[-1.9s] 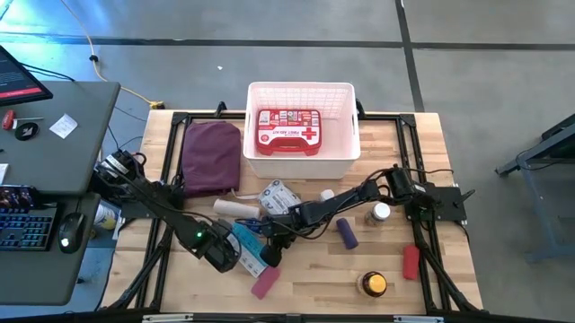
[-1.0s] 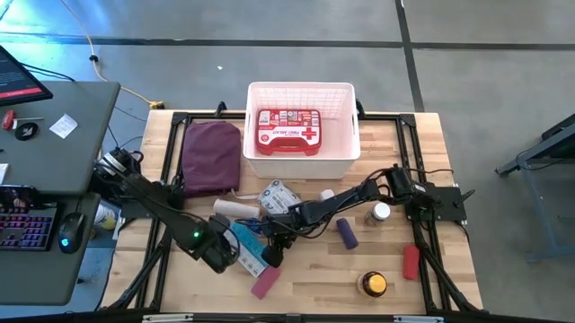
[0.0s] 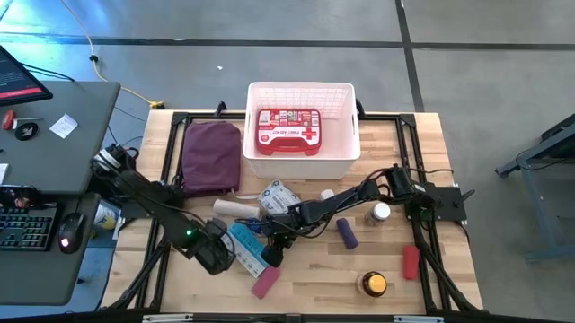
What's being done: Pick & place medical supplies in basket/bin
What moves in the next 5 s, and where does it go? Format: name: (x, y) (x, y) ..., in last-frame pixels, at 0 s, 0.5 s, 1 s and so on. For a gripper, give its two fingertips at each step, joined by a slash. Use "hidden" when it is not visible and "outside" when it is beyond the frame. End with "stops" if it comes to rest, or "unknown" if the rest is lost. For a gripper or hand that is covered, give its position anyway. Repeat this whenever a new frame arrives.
robot's left gripper: (215, 248)/(222, 253) (216, 234)/(224, 239) (214, 235)/(222, 239) (214, 235)/(222, 240) (217, 238)/(225, 242) (217, 238)/(225, 241) (216, 241)/(224, 245) (220, 218)/(228, 224) (216, 227)/(223, 233) (207, 227)/(214, 232) (219, 229)/(226, 234)
robot's right gripper: (266, 260)/(272, 250) (266, 261)/(272, 250) (265, 261)/(271, 251) (256, 255)/(263, 245) (256, 256)/(262, 247) (251, 253)/(256, 247) (252, 248)/(255, 244) (259, 234)/(259, 234) (255, 245)/(260, 239) (252, 253)/(259, 247) (250, 248)/(258, 242)

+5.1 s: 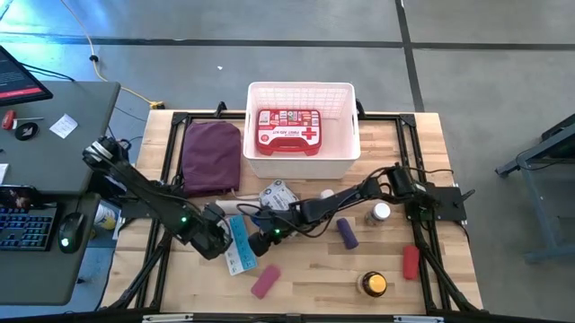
robot's left gripper: (216, 229)/(223, 235) (217, 236)/(224, 241) (218, 240)/(224, 245) (220, 234)/(227, 239) (221, 241)/(228, 246) (222, 235)/(230, 240) (225, 231)/(232, 236) (226, 235)/(233, 240) stops
robot's right gripper: (250, 248)/(258, 242) (247, 248)/(254, 243) (253, 257)/(262, 250) (252, 250)/(262, 243) (253, 249)/(263, 242) (256, 236)/(268, 230) (252, 240)/(263, 235) (260, 236)/(269, 231) (263, 242)/(270, 237) (255, 241)/(262, 236) (253, 252)/(260, 247)

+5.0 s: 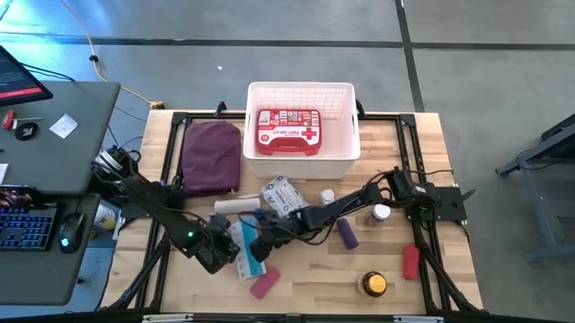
blue and white pill organizer: (248, 248) (245, 244) (247, 244) (248, 243) (249, 243) (250, 243) (243, 240) (251, 219) (268, 158) (289, 113) (291, 119)
robot's left gripper: (223, 238)/(230, 243) (223, 238)/(230, 243) (224, 242)/(231, 247) (230, 244)/(236, 251) (232, 244)/(237, 251) (232, 243)/(238, 250) (229, 245)/(235, 252) (230, 245)/(235, 253) (239, 200)/(243, 211) (245, 140)/(251, 148) (275, 113)/(280, 122)
robot's right gripper: (253, 252)/(260, 247) (252, 255)/(262, 248) (254, 258)/(263, 250) (254, 257)/(264, 249) (253, 254)/(264, 247) (243, 259)/(253, 255) (244, 254)/(249, 251) (258, 241)/(263, 236) (275, 169)/(279, 165) (300, 113)/(303, 107) (300, 129)/(301, 124)

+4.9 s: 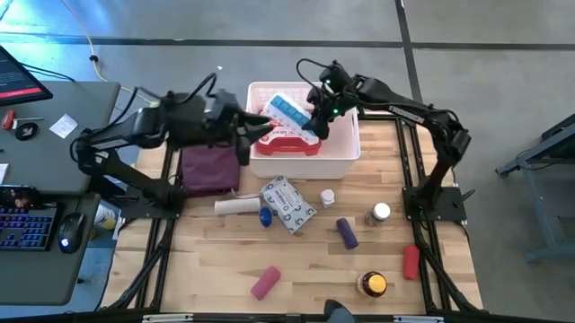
robot's left gripper: (271, 117)/(275, 126) (275, 99)/(281, 107) (279, 100)/(283, 107) (279, 100)/(283, 108) (279, 101)/(284, 109) (280, 102)/(284, 110) (283, 108)/(287, 115) (284, 122)/(289, 129) (285, 122)/(288, 129) (280, 100)/(284, 109) (273, 90)/(277, 99)
robot's right gripper: (302, 128)/(303, 123) (295, 133)/(297, 129) (296, 125)/(300, 119) (293, 125)/(297, 119) (291, 119)/(293, 116) (292, 117)/(300, 110) (299, 104)/(306, 96) (302, 111)/(309, 103) (321, 120)/(327, 112) (312, 115)/(316, 110) (303, 109)/(307, 104)

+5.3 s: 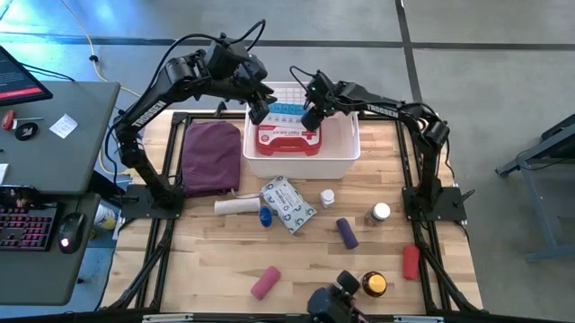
robot's left gripper: (272, 92)/(277, 100) (272, 93)/(276, 101) (271, 94)/(276, 103) (267, 103)/(271, 111) (257, 122)/(262, 130) (251, 147)/(255, 157) (228, 162)/(230, 173) (221, 180)/(220, 192) stops
robot's right gripper: (312, 114)/(317, 109) (303, 115)/(308, 111) (305, 111)/(310, 106) (302, 112)/(306, 108) (293, 147)/(298, 139) (291, 187)/(297, 177) (284, 196)/(293, 185) (281, 207)/(293, 196) (286, 206)/(298, 195) (284, 202)/(297, 193) (275, 201)/(287, 190)

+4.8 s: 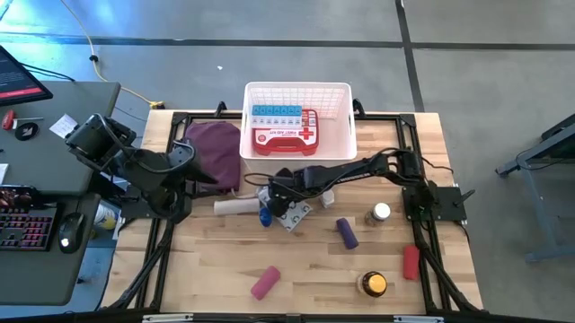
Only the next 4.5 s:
patterned wipes packet: (285, 204) (278, 210) (272, 217) (274, 215) (276, 180) (284, 111) (282, 109) (279, 107) (280, 109) (280, 112)
white gauze roll: (237, 206) (233, 210) (229, 214) stops
small blue container: (265, 216) (260, 224) (255, 231) (252, 237) stops
robot's left gripper: (218, 182)/(219, 194) (218, 182)/(219, 194) (218, 182)/(219, 194) (218, 182)/(219, 194) (219, 181)/(219, 194) (221, 166)/(224, 179) (239, 138)/(246, 148) (264, 134)/(271, 141) (268, 135)/(275, 143) (268, 137)/(274, 145)
robot's right gripper: (279, 201)/(292, 191) (274, 207)/(283, 199) (275, 208)/(277, 207) (271, 205)/(271, 205) (276, 168)/(277, 168) (290, 98)/(290, 98) (281, 97)/(281, 97) (278, 96)/(278, 96) (279, 96)/(279, 94) (282, 87)/(286, 81)

